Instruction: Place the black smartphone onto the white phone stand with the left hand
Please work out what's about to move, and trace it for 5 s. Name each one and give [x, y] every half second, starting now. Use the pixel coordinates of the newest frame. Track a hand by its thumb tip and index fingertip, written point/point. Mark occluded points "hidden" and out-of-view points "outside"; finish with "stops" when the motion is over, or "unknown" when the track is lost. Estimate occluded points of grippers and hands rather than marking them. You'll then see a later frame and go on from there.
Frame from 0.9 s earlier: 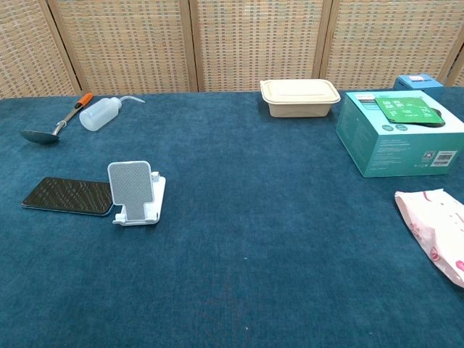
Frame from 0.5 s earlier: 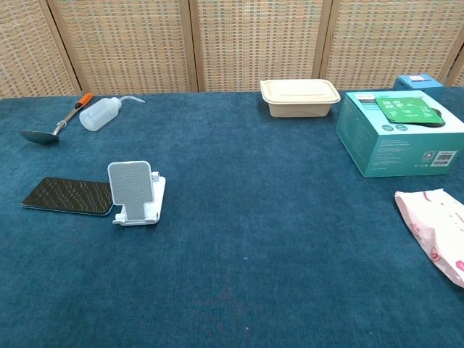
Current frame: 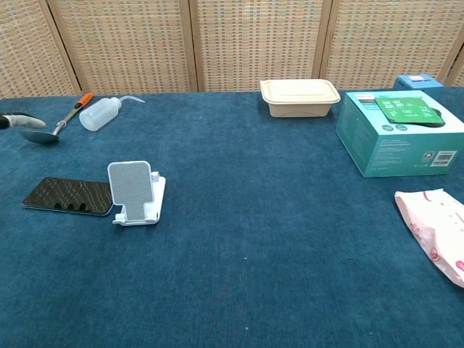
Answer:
black smartphone: [70, 196] [70, 196] [70, 196] [70, 196] [67, 198] [46, 169] [38, 129] [72, 128] [117, 139] [121, 157] [126, 170]
left robot hand: [0, 180]/[46, 125] [35, 216]/[82, 160] [49, 217]/[92, 167] [57, 219]/[96, 176] [57, 219]/[88, 181] [33, 191]/[64, 153] [21, 151]/[62, 111] [51, 140]/[104, 110] [101, 152]/[150, 138] [104, 172]/[153, 163] [109, 186]/[166, 181]

